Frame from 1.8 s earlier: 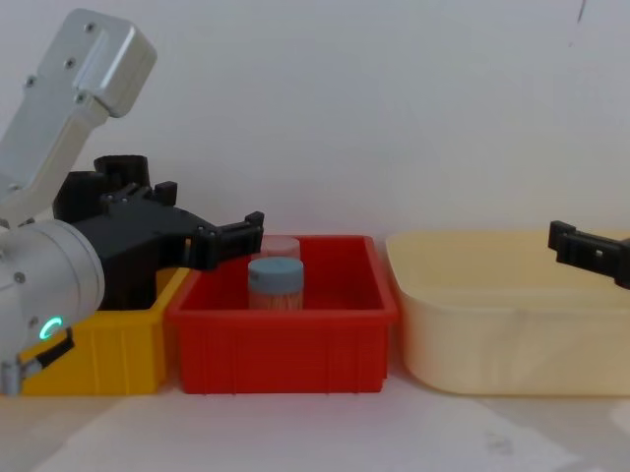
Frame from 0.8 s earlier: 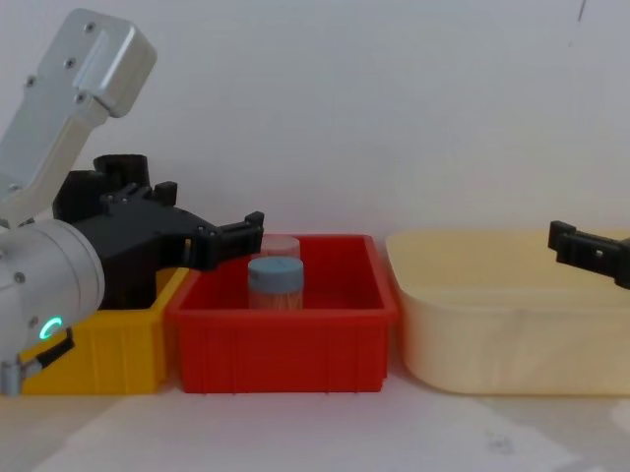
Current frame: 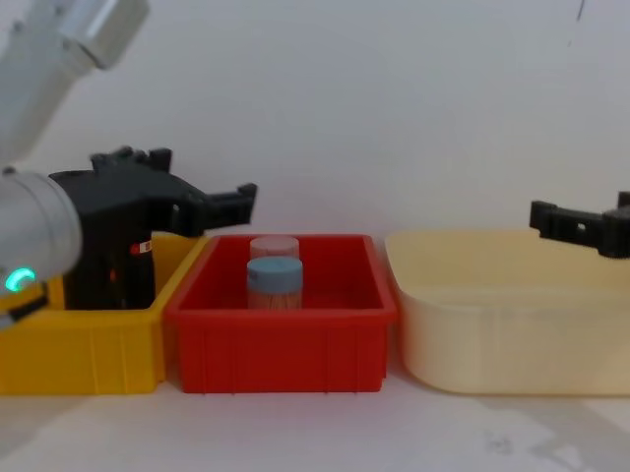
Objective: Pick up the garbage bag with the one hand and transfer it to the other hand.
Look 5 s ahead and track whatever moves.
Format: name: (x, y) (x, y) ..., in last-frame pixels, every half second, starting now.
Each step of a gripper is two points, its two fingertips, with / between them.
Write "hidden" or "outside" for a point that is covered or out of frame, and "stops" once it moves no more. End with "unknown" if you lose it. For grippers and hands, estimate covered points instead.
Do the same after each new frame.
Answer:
left gripper: (248, 204)/(162, 167) (110, 180)/(29, 141) outside outside (48, 229)/(0, 221) (85, 223)/(33, 215) (130, 214)/(75, 207) (130, 212)/(95, 204) (129, 211)/(104, 202) stops
right gripper: (535, 216)/(623, 206) (470, 171)/(545, 171) (398, 151)/(469, 147) (398, 153)/(465, 151) (399, 155)/(461, 154) (406, 164)/(471, 164) (415, 175)/(483, 175) (394, 175)/(463, 173) (337, 182)/(403, 175) (292, 202)/(352, 191) (266, 227)/(321, 214)

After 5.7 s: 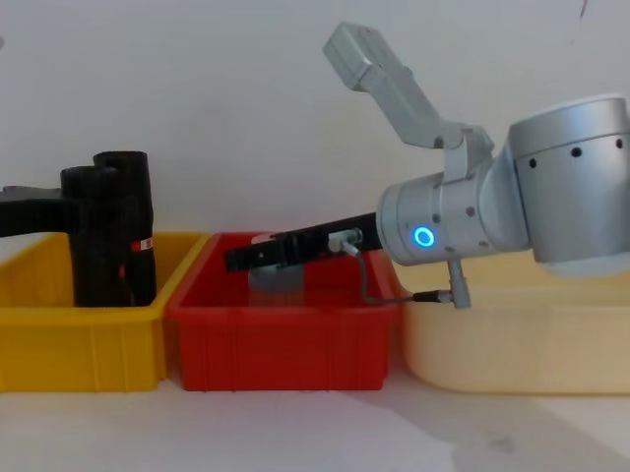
black garbage bag roll: (100, 265) (100, 265) (100, 265) (100, 265) (100, 265) (100, 265) (100, 265) (100, 265) (100, 265) (100, 232) (104, 127)
blue-lidded toothpick jar: (276, 308) (277, 306) (279, 305) (281, 304) (281, 304) (281, 304) (281, 304) (282, 304) (283, 303) (283, 291) (290, 228)
left gripper: (130, 210)/(106, 202) (130, 210)/(106, 202) (130, 210)/(106, 202) (130, 210)/(106, 202) (130, 210)/(106, 202) (130, 210)/(106, 202) (130, 210)/(106, 202) (130, 210)/(106, 202) (130, 210)/(106, 202) (129, 177)/(107, 168) (134, 72)/(110, 66)
right gripper: (228, 262)/(278, 246) (231, 268)/(278, 251) (230, 267)/(276, 251) (226, 260)/(272, 245) (236, 265)/(281, 250) (245, 270)/(289, 255) (248, 272)/(292, 257) (252, 271)/(282, 260) (256, 270)/(276, 262) (256, 258)/(276, 250) (265, 194)/(283, 188)

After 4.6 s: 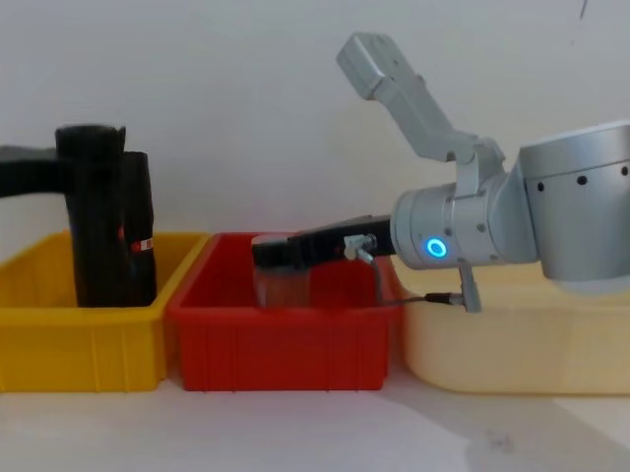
black garbage bag roll: (100, 225) (121, 115) (210, 69) (323, 70) (400, 62) (433, 54) (442, 52) stops
blue-lidded toothpick jar: (282, 289) (305, 208) (391, 116) (530, 67) (586, 106) (547, 206) (508, 290) (507, 290) (509, 290) stops
left gripper: (129, 170)/(107, 161) (150, 57)/(126, 53) (236, 1)/(215, 0) (351, 3)/(331, 1) (432, 0)/(410, 0) (465, 0)/(443, 0) (475, 0)/(453, 0) stops
right gripper: (256, 256)/(276, 248) (279, 174)/(298, 168) (367, 83)/(389, 77) (511, 28)/(534, 23) (571, 65)/(593, 61) (542, 121)/(587, 117) (519, 132)/(598, 124) (511, 114)/(588, 100) (488, 100)/(565, 81) (454, 93)/(533, 66) (425, 78)/(506, 54)

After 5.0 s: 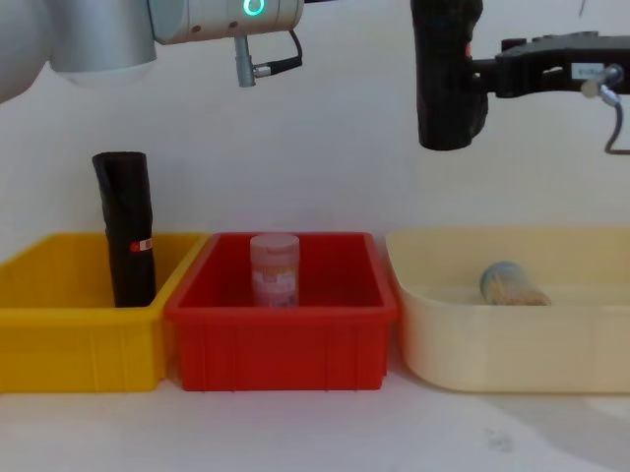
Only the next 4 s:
black garbage bag roll: (446, 51) (446, 51) (446, 51) (442, 52) (444, 51) (452, 48) (533, 83) (618, 267) (618, 332)
right gripper: (425, 78)/(506, 54) (406, 71)/(479, 51) (395, 65)/(459, 48) (400, 60)/(437, 49) (406, 58)/(434, 48) (414, 55)/(441, 45) (490, 52)/(525, 41) (562, 60)/(625, 43) (583, 63)/(628, 46)

